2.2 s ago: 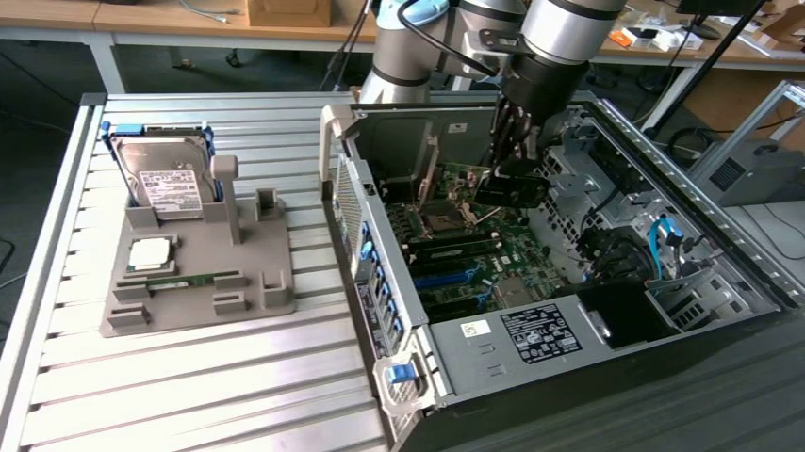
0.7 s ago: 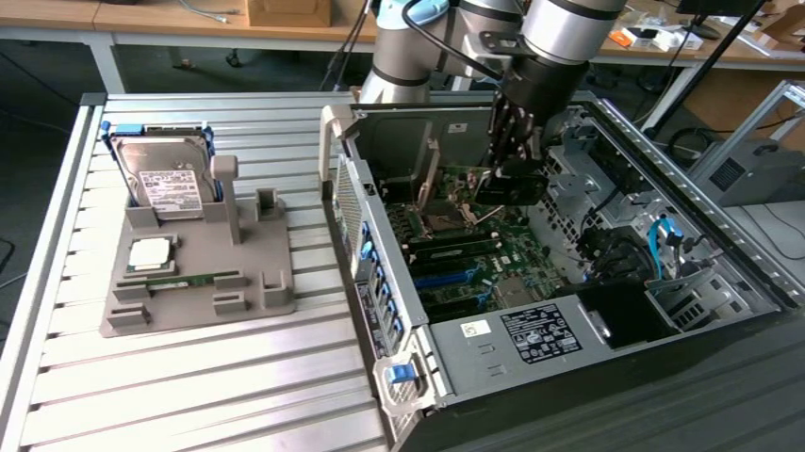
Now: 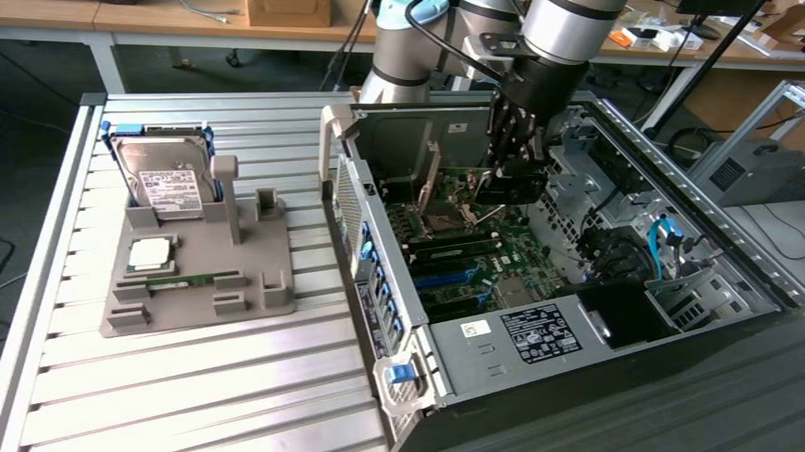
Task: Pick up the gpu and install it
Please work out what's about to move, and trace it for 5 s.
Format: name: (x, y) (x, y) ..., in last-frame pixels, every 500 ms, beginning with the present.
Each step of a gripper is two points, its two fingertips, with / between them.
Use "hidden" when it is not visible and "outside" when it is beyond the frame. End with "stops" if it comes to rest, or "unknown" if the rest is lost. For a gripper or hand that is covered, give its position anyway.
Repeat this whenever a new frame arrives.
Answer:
gripper: (478, 187)/(482, 181) (478, 189)/(482, 183) (478, 191)/(481, 184) (478, 192)/(481, 186) (478, 193)/(481, 187) (478, 194)/(481, 187) (478, 194)/(481, 188) (478, 196)/(481, 190) (479, 199)/(482, 193) stops

